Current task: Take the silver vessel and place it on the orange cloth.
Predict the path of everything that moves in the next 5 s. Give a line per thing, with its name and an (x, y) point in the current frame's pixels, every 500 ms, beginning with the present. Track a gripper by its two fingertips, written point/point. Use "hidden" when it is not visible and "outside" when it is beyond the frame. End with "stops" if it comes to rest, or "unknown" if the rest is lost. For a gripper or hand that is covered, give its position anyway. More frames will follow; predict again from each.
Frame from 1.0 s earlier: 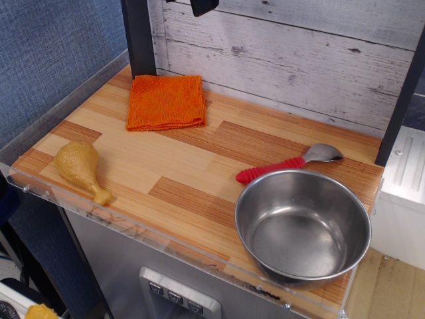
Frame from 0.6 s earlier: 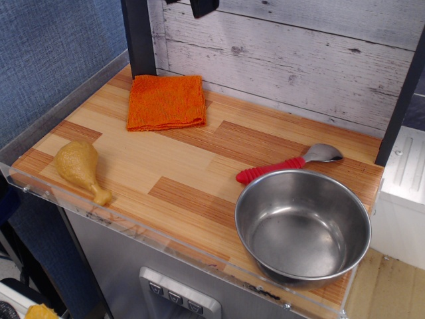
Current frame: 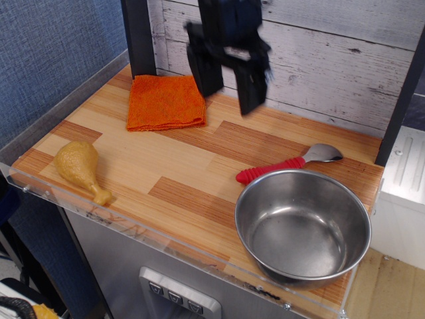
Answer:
silver metal bowl: (303, 229) (301, 227) (299, 226) (300, 227) (301, 227) (305, 226) (291, 229) (266, 160) (209, 104) (178, 89) (153, 87)
black robot gripper: (211, 92)/(251, 111) (218, 148)/(259, 172) (226, 203)/(267, 234) (213, 213)/(254, 243) (222, 220)/(253, 246) (235, 206)/(249, 218) (237, 188)/(247, 197) (212, 124)/(223, 133) (161, 78)/(171, 86) (131, 69)/(142, 77) (110, 70)/(120, 77)

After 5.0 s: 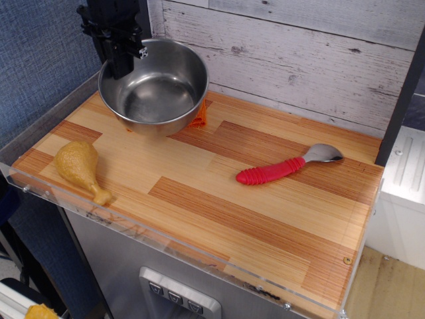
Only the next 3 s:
silver metal bowl: (153, 87) (152, 98) (155, 106) stops
black robot gripper: (110, 70)/(120, 77) (111, 83)/(122, 90) (117, 96)/(128, 102) (110, 93)/(138, 107) (115, 80)/(145, 96) (121, 47)/(149, 62) (129, 9)/(157, 23)

